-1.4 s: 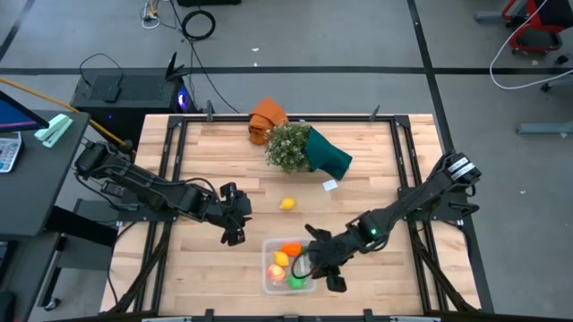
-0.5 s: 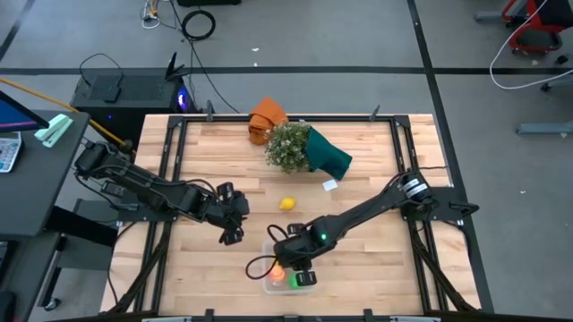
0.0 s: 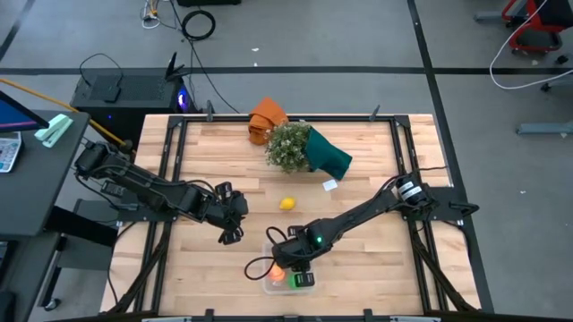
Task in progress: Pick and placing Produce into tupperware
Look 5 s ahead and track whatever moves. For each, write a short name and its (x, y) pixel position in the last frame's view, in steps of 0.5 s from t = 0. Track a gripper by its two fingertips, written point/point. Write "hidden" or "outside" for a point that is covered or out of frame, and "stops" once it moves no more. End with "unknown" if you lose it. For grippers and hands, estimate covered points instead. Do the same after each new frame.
robot's left gripper: (243, 211)/(245, 217) (243, 211)/(245, 217) (243, 211)/(245, 217) (243, 211)/(245, 217) (244, 211)/(245, 217) (242, 211)/(244, 218) (234, 197)/(236, 203) (217, 171)/(219, 176) (222, 181)/(223, 185) stops
robot's right gripper: (293, 267)/(292, 260) (292, 267)/(292, 261) (292, 268)/(291, 261) (293, 272)/(293, 262) (292, 238)/(292, 228) (289, 214)/(288, 204) (285, 211)/(284, 202) (284, 211)/(284, 202) (284, 212)/(284, 202) (289, 216)/(287, 202) (291, 218)/(288, 203)

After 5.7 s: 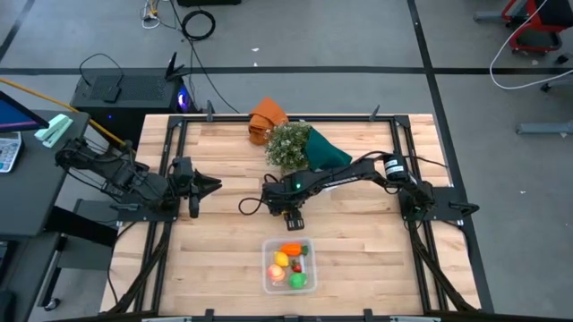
yellow toy lemon: (287, 207) (289, 220) (291, 232) (292, 239) hidden hidden hidden hidden hidden hidden (304, 259)
robot's right gripper: (288, 216)/(286, 206) (288, 214)/(286, 205) (289, 219)/(288, 208) (301, 265)/(299, 254) (297, 271)/(292, 261) (297, 264)/(292, 255) (298, 266)/(293, 256) (300, 266)/(295, 256) (301, 267)/(294, 255) (293, 264)/(287, 251) (299, 214)/(299, 214)

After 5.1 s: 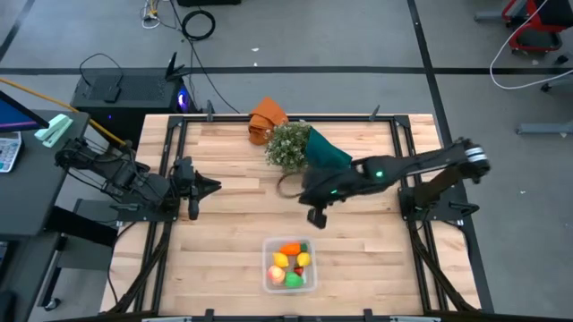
robot's left gripper: (221, 183)/(222, 186) (220, 176)/(220, 179) (219, 175)/(220, 178) (219, 175)/(220, 178) (219, 175)/(220, 178) (219, 175)/(220, 178) (219, 176)/(220, 178) (219, 176)/(220, 178) (215, 166)/(216, 168) (188, 155)/(188, 156) (206, 181)/(206, 182)
robot's right gripper: (299, 204)/(299, 204) (327, 178)/(327, 178) (351, 177)/(351, 177) (358, 180)/(358, 180) (362, 176)/(362, 176) (363, 176)/(363, 176) (356, 188)/(356, 188) stops

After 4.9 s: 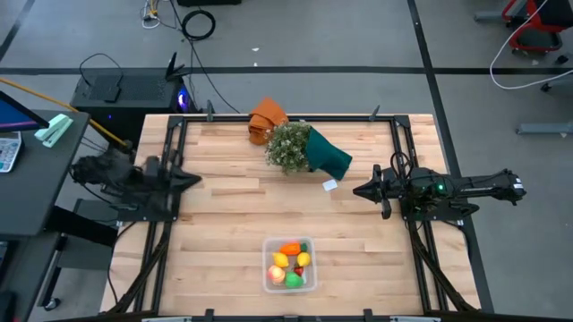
robot's left gripper: (199, 176)/(199, 176) (215, 195)/(215, 195) (219, 186)/(219, 186) (224, 181)/(224, 182) (224, 189)/(224, 190) (224, 182)/(224, 183) stops

